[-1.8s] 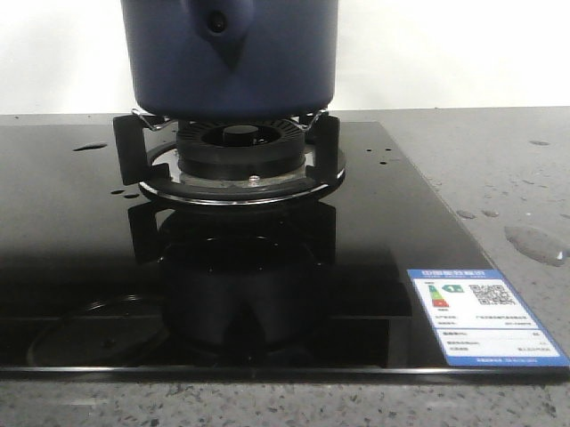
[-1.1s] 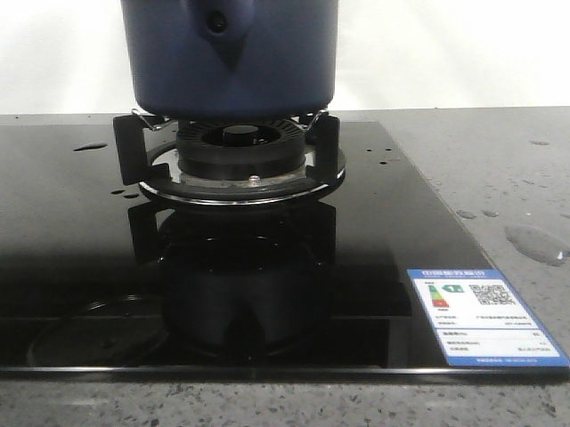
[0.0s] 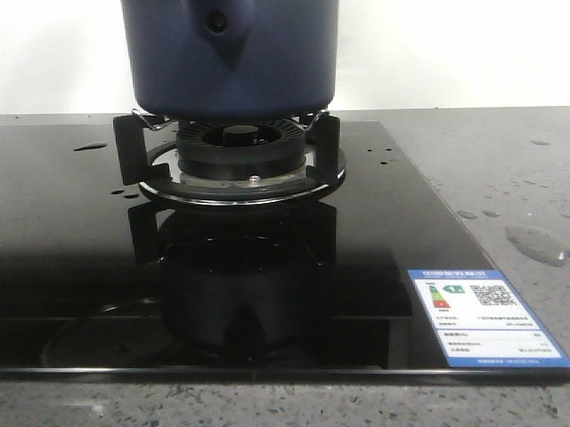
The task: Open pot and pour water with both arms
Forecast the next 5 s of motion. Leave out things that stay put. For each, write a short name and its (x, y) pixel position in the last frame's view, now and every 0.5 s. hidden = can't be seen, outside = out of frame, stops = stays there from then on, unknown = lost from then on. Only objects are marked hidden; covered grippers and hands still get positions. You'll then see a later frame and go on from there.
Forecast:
light blue bowl: hidden (545, 32) (547, 55) (551, 93) (554, 130) (555, 138) stops

